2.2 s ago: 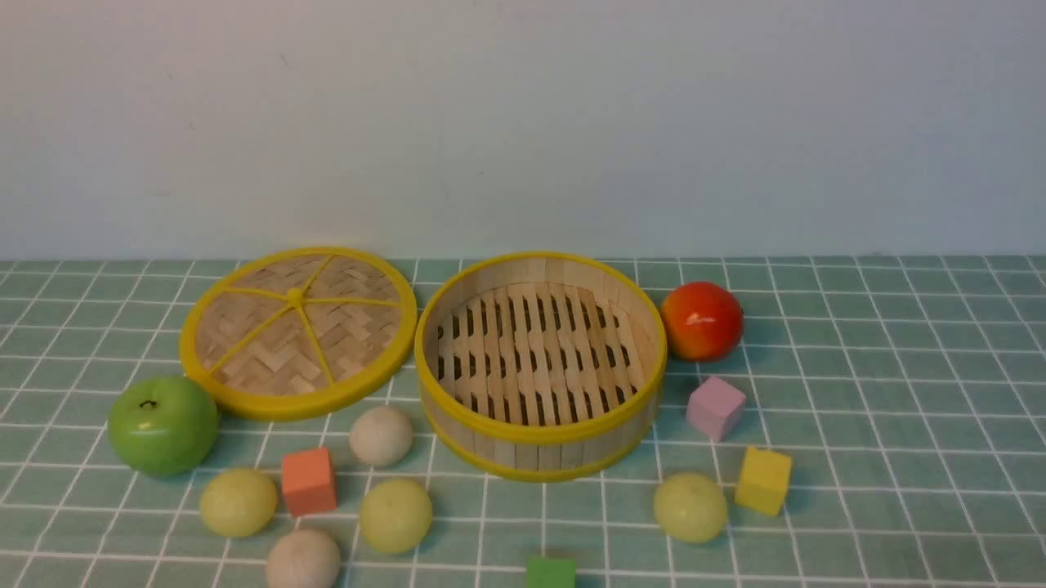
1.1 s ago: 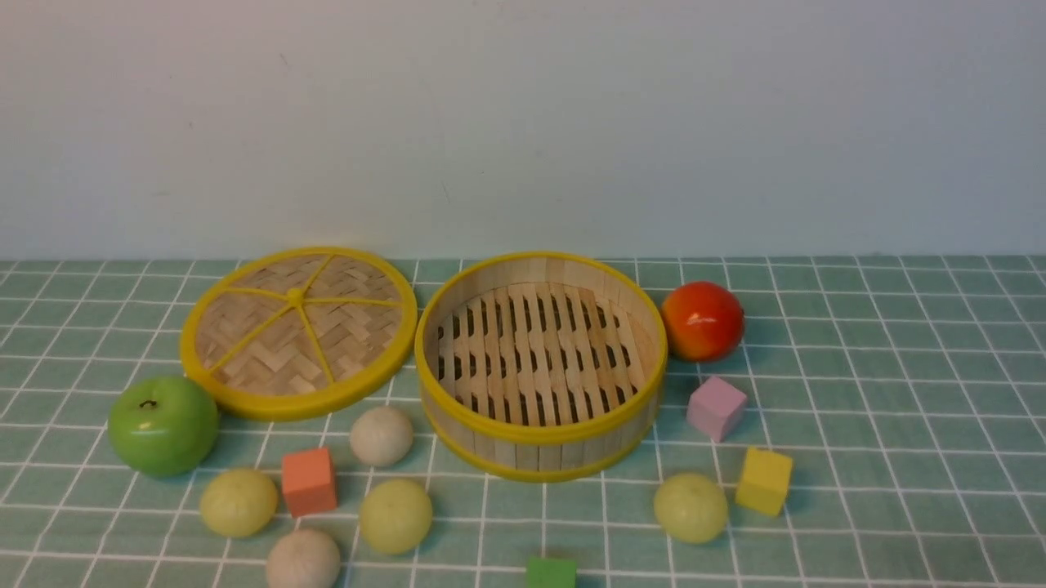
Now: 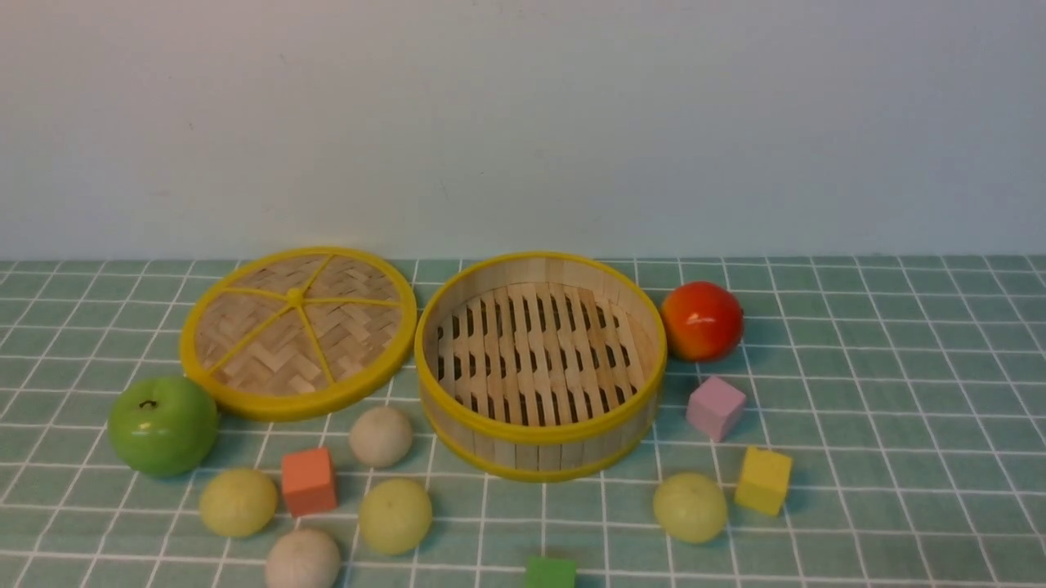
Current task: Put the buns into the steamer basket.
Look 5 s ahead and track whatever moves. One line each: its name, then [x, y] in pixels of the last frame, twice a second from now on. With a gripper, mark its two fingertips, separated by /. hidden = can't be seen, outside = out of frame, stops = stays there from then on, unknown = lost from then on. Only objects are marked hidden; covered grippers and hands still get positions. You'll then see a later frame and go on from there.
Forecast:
yellow bun: [239, 501] [239, 501] [239, 501] [239, 501] [239, 508] [381, 292] [474, 349] [486, 355] stops
white bun: [381, 436] [381, 436] [381, 436] [381, 436] [381, 436] [381, 436] [381, 436] [381, 436] [380, 436] [381, 436] [402, 395]
robot's left gripper: outside outside [188, 464]/[226, 453] [219, 482]/[254, 474] [237, 487]/[238, 487] [380, 269]/[380, 269] [474, 332]/[484, 329] [348, 289]/[390, 285] [370, 410]/[401, 407] [356, 413]/[387, 409] [382, 403]/[383, 403]

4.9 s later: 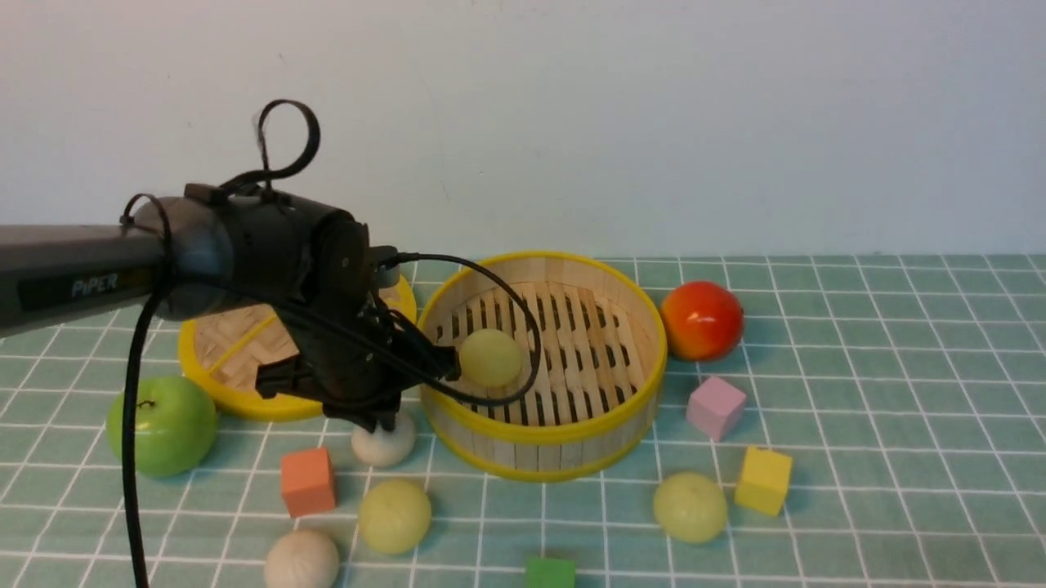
white bun: [384, 436] [474, 230] [523, 302] [518, 304] stops
white bun: [302, 563] [302, 563] [302, 563] [302, 563] [302, 563] [302, 564] [293, 542] [278, 503] [271, 505] [350, 361] [554, 284]
robot's left gripper: [381, 421]/[390, 420] [474, 212]/[475, 212] [524, 289]/[530, 288] [404, 152]/[453, 147] [285, 462]/[322, 460] [286, 541]/[322, 538] [299, 549]/[305, 548] [269, 476]/[271, 476] [264, 475]/[265, 475] [346, 333]/[347, 333] [556, 266]/[557, 266]

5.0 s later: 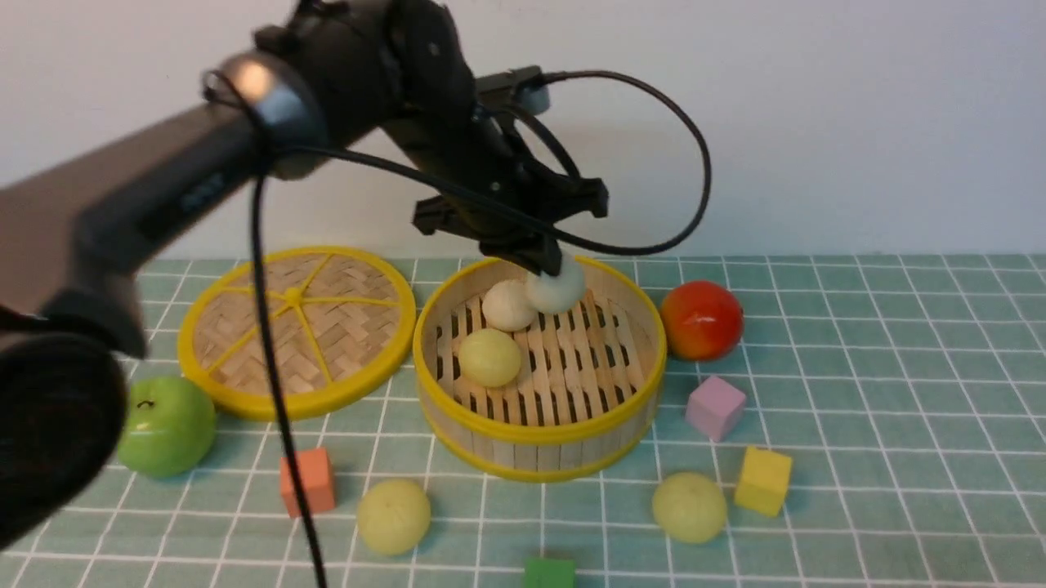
white bun: [554, 284] [585, 312] [595, 312] stops
robot's left gripper: [556, 266]/[557, 266] [582, 300]/[596, 298] [473, 230]/[538, 226] [268, 269]/[325, 267] [333, 457]/[368, 456] [377, 491]/[411, 494] [392, 468]/[426, 471] [399, 487]/[432, 490] [390, 487]/[423, 491] [379, 482]/[411, 488] [377, 485]/[411, 489]

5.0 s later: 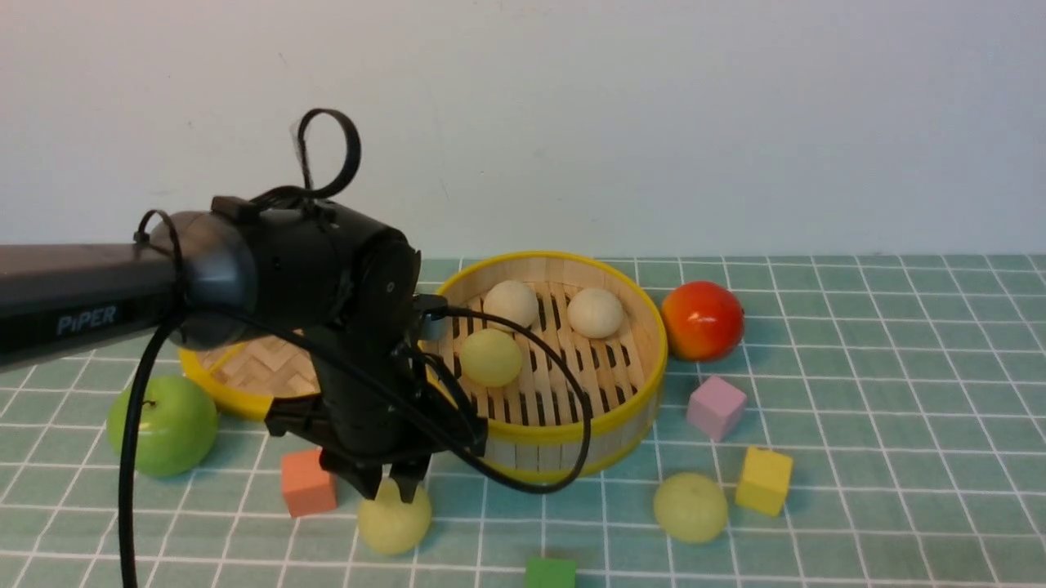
yellow bun: [394, 514] [393, 521] [436, 487] [519, 422] [553, 391] stops
robot's left gripper: [377, 484]/[411, 488] [384, 506]/[405, 509] [425, 408]/[425, 408] [556, 350]/[557, 350] [538, 381]/[567, 380] [387, 176]/[458, 178] outside outside outside outside outside

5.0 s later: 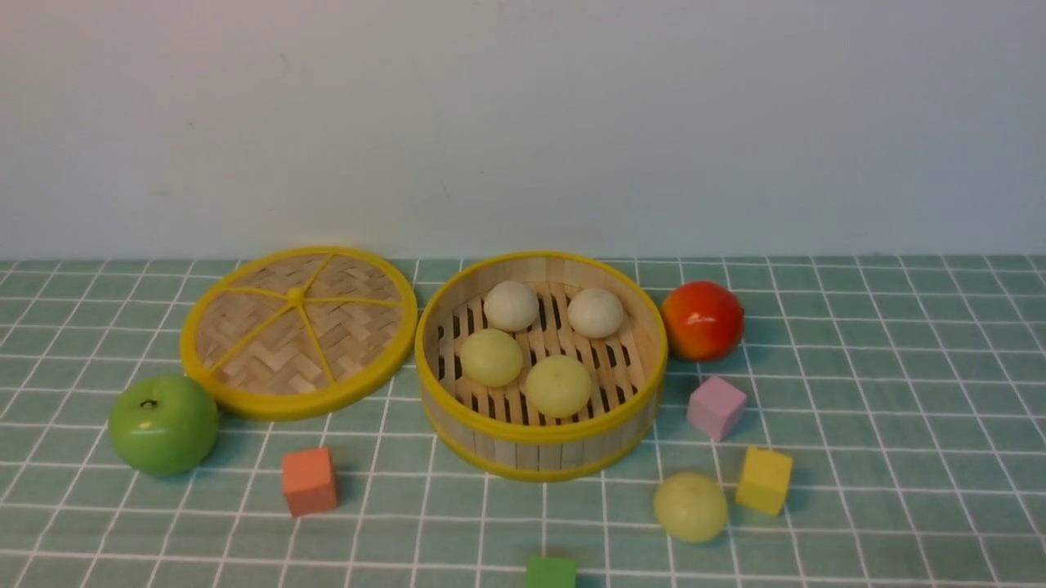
yellow bun: [690, 508] [690, 508] [690, 508] [690, 508] [690, 508] [690, 508] [690, 508] [690, 508] [690, 508] [691, 511] [673, 450]
robot's right gripper: outside outside outside outside outside [1021, 487]/outside [776, 454]/[805, 453] [682, 471]/[713, 461] [672, 494]/[703, 486] [670, 505]/[695, 498] [685, 480]/[686, 479]

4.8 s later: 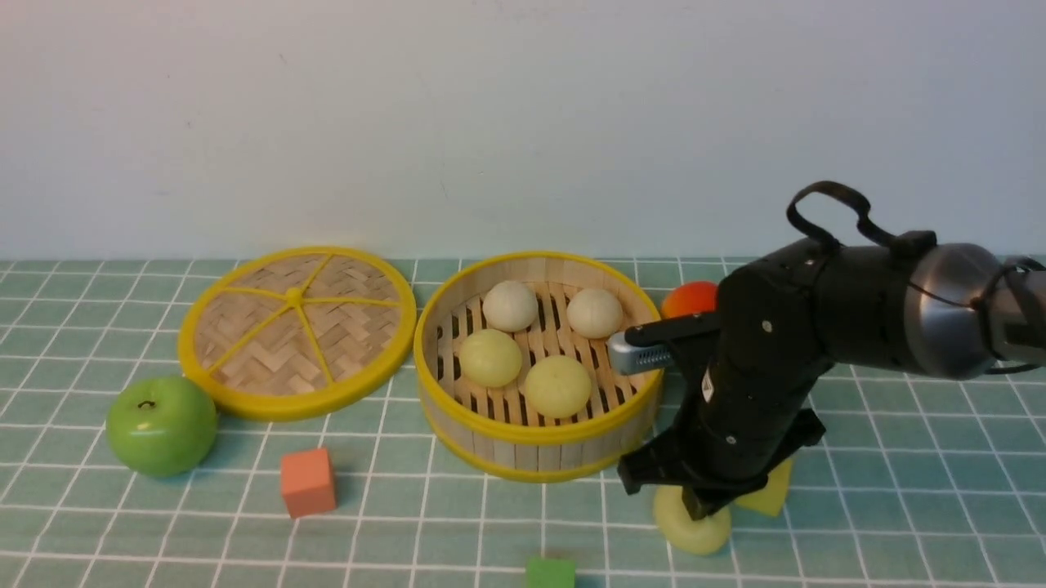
yellow bun: [693, 514] [644, 354] [626, 366] stops
robot's right gripper: [687, 510]/[689, 509] [649, 339]/[651, 339] [626, 355]/[628, 355] [607, 372]/[631, 371] [630, 322]/[690, 320] [789, 368]/[810, 366] [882, 326]/[882, 326] [889, 334]/[890, 334] [889, 346]/[891, 346] [1018, 310]/[1022, 309] outside

